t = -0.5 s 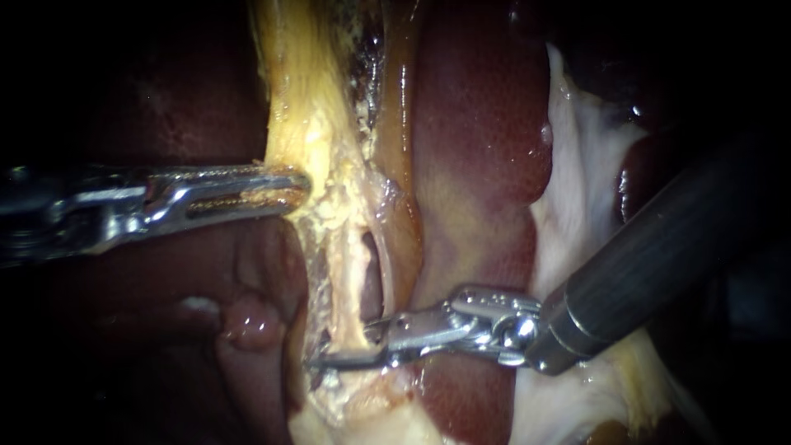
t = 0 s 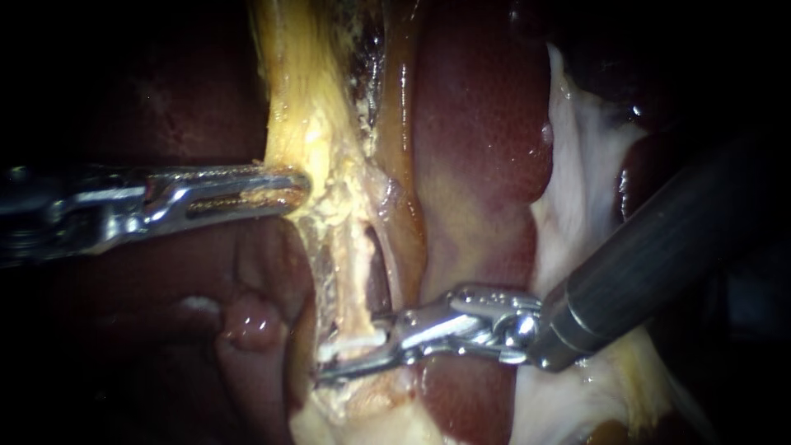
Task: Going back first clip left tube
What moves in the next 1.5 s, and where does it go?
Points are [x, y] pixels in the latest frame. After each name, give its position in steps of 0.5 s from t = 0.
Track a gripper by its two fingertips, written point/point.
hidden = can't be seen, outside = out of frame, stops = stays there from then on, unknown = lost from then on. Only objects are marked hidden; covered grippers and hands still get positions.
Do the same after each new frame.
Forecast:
yellow gallbladder with tubes: [325, 172] [325, 172] [325, 172] [342, 169]
left gripper: [308, 182]/[304, 201] [305, 182]/[302, 201] [305, 182]/[302, 201] [325, 176]/[322, 195]
right gripper: [329, 334]/[314, 377] [368, 308]/[358, 375] [434, 240]/[440, 316] [444, 221]/[453, 305]

